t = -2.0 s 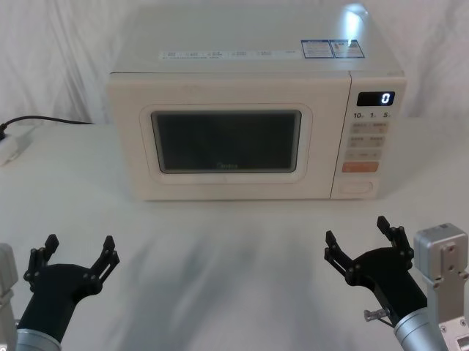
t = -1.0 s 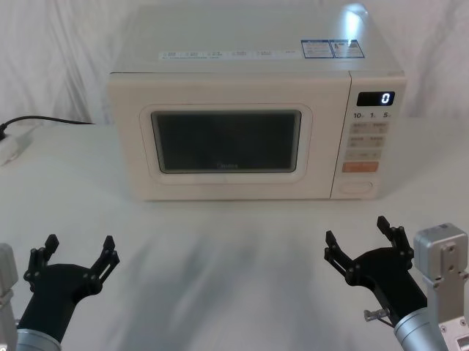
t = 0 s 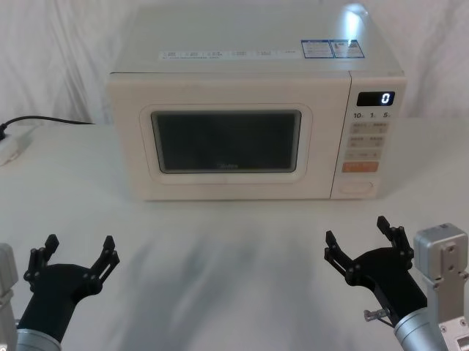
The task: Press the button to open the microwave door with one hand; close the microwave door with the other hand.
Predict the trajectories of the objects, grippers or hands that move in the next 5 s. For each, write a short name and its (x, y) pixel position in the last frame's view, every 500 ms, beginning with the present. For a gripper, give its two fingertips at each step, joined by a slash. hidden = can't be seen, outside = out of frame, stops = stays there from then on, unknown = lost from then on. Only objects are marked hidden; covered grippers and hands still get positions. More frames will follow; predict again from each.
robot's right gripper: (327, 227)/(377, 215) (328, 226)/(378, 214) (336, 216)/(386, 207) (345, 212)/(396, 205) (354, 217)/(389, 213) (367, 221)/(380, 220) (365, 217)/(366, 217) (346, 203)/(347, 203) (347, 195)/(349, 195) (353, 191)/(355, 191) (354, 186)/(355, 186)

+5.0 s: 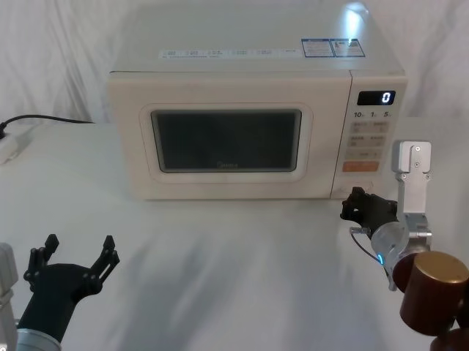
cream microwave door: (230, 136) (230, 136) (230, 136) (230, 136) (230, 136) (230, 136) (230, 136) (230, 136) (229, 136) (221, 161) (210, 192)

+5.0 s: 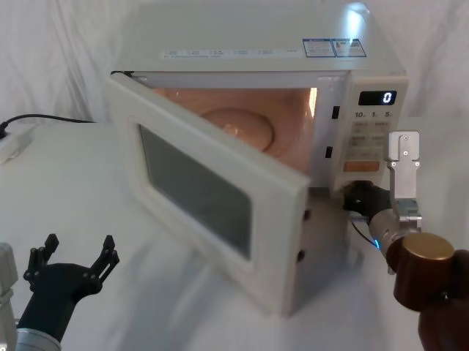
cream microwave door: (210, 192) (170, 210) (158, 213) stops
robot's right gripper: (357, 179)/(359, 179) (355, 185)/(356, 185) (347, 187)/(349, 187) (340, 204)/(341, 204) (357, 215)/(358, 215) (368, 213)/(369, 213) (367, 214)/(368, 213) (366, 213)/(367, 212) (387, 211)/(395, 209) (394, 217)/(423, 211) (389, 221)/(437, 210)

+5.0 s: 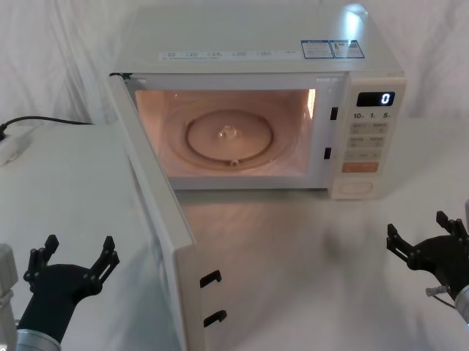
cream microwave door: (158, 213) (158, 213) (158, 213) (158, 213) (158, 213) (159, 212) (161, 212) (185, 204) (208, 191) (222, 175) (230, 160)
robot's left gripper: (52, 235)/(105, 235) (52, 235)/(105, 235) (55, 224)/(109, 229) (55, 219)/(90, 225) (84, 209)/(93, 212) (115, 202)/(116, 203) (132, 190)/(134, 191) (170, 167)/(171, 168) (199, 152)/(201, 152) (209, 130)/(211, 130) (223, 110)/(225, 111)

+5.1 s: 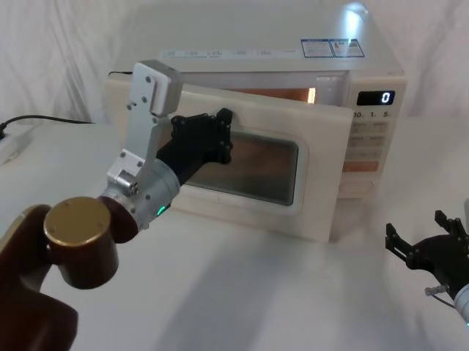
cream microwave door: (231, 156) (231, 147) (231, 139) (230, 136) (229, 132) (229, 133) stops
robot's left gripper: (226, 109)/(227, 110) (227, 105)/(229, 105) (225, 90)/(227, 91) (226, 92)/(228, 93) (225, 88)/(226, 88) (224, 87)/(225, 88) (225, 88)/(227, 88) (178, 103)/(198, 110) (98, 147)/(144, 155) (57, 181)/(111, 187) (45, 205)/(99, 210)

